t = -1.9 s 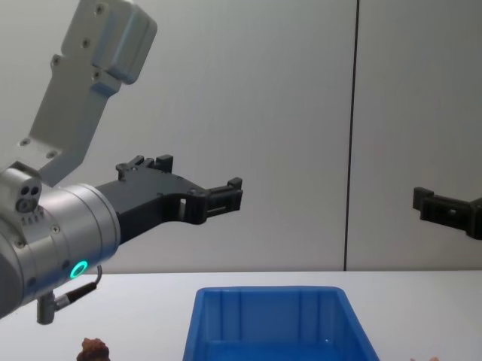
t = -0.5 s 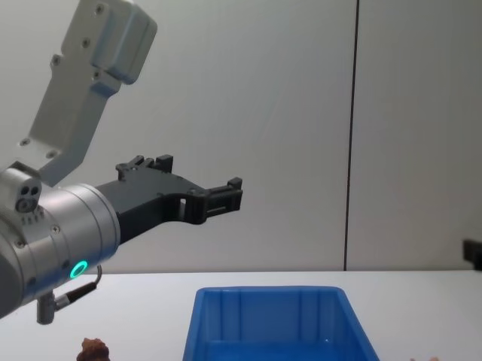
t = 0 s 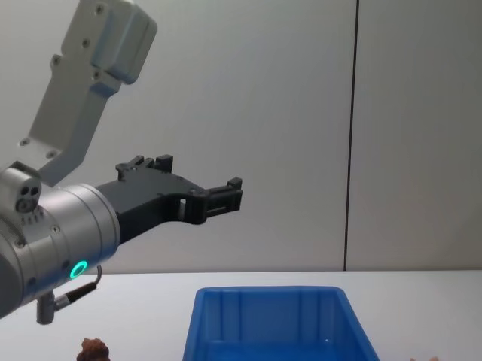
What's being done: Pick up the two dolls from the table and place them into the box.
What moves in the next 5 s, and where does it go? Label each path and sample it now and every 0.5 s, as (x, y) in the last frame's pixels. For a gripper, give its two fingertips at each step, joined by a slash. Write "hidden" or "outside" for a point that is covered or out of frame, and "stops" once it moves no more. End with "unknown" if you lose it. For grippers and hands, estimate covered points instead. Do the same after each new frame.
blue round toy: hidden hidden hidden hidden hidden (478, 297) (424, 269) (354, 263) (309, 280) hidden hidden
right gripper: outside outside outside outside outside (462, 291)/(480, 284) (407, 262)/(428, 257) (333, 255)/(363, 250) (286, 273)/(328, 265) (299, 275)/(347, 264) (324, 281)/(377, 269)

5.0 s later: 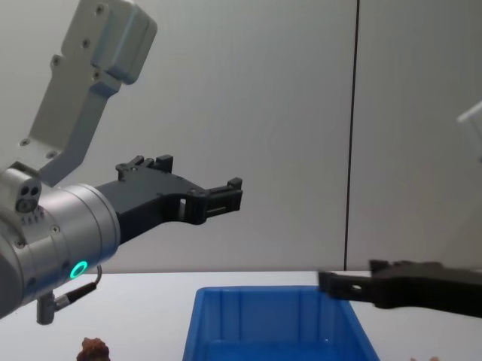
pink pig figurine: (443, 359) (443, 359) (443, 359) (443, 359) (441, 355) (435, 341) (420, 320) (368, 266) (336, 270) (319, 311) (302, 353)
right gripper: (324, 281)/(377, 269) (383, 313)/(437, 299) (411, 343)/(465, 326) outside outside outside (417, 329)/(440, 320) (363, 272)/(387, 264) (347, 253)/(377, 245) (357, 259)/(397, 249) (366, 265)/(417, 254)

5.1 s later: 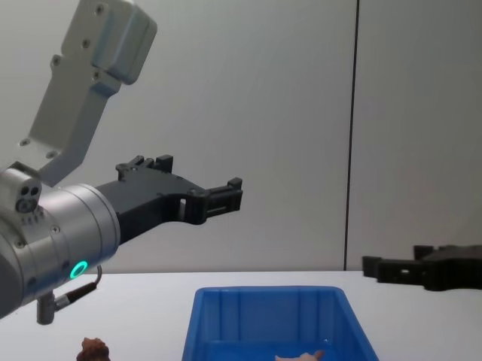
brown lion figurine: (90, 359) (90, 359) (90, 359) (90, 359) (90, 359) (90, 359) (99, 359) (110, 358) (113, 346) (162, 340) (210, 335)
left gripper: (166, 163)/(236, 187) (127, 201)/(201, 220) (88, 238)/(166, 253) (56, 268)/(138, 279) outside outside outside outside outside outside outside
right gripper: (368, 266)/(421, 255) (383, 266)/(436, 254) (398, 265)/(450, 254) (410, 265)/(462, 253) stops

